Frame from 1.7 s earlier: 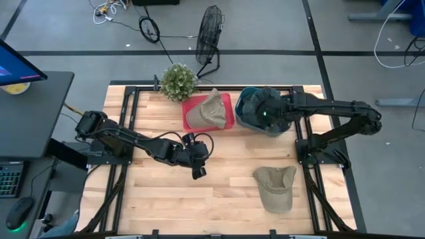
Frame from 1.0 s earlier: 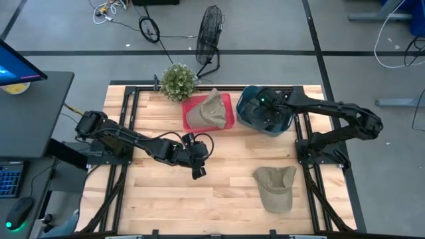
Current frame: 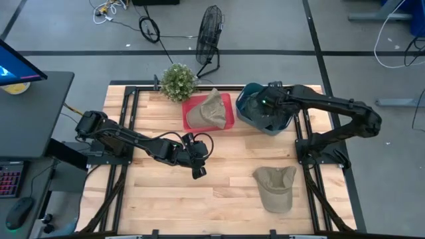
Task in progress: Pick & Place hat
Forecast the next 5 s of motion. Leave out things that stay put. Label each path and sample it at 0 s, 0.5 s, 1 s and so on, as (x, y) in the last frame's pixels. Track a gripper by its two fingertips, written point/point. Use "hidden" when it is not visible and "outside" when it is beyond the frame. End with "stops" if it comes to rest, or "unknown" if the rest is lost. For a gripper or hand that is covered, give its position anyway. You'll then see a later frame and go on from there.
khaki baseball cap: (275, 189) (275, 189) (275, 189) (275, 189) (264, 193) (231, 148) (219, 127) (209, 110) stops
robot's left gripper: (205, 150)/(208, 157) (205, 150)/(208, 157) (205, 150)/(208, 158) (205, 150)/(208, 158) (205, 150)/(208, 158) (195, 150)/(198, 157) (194, 144)/(196, 151) (193, 141)/(197, 149) (192, 141)/(195, 149) (188, 137)/(192, 144) (206, 117)/(209, 125)
robot's right gripper: (270, 107)/(270, 101) (263, 162)/(263, 158) (272, 185)/(272, 178) (272, 195)/(272, 189) (263, 197)/(263, 197) (232, 153)/(232, 153) (223, 100)/(223, 100) (210, 106)/(210, 106) (204, 107)/(206, 107) (208, 102)/(210, 101) (236, 131)/(236, 128)

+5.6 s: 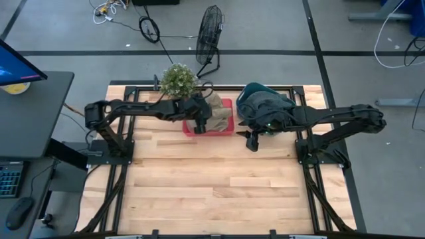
robot's left gripper: (209, 110)/(210, 118) (208, 116)/(208, 116) (203, 122)/(203, 122) (204, 119)/(204, 123) (189, 115)/(191, 121) (167, 119)/(170, 124) (165, 127)/(166, 132) (164, 132)/(164, 138) (164, 132)/(164, 138) (167, 136)/(167, 142) (167, 137)/(167, 143)
robot's right gripper: (237, 133)/(239, 125) (237, 133)/(239, 126) (237, 133)/(239, 126) (237, 133)/(239, 126) (244, 130)/(246, 123) (259, 128)/(260, 120) (265, 134)/(265, 127) (269, 138)/(268, 130) (267, 140)/(266, 133) (267, 142)/(266, 135) (267, 145)/(266, 137)

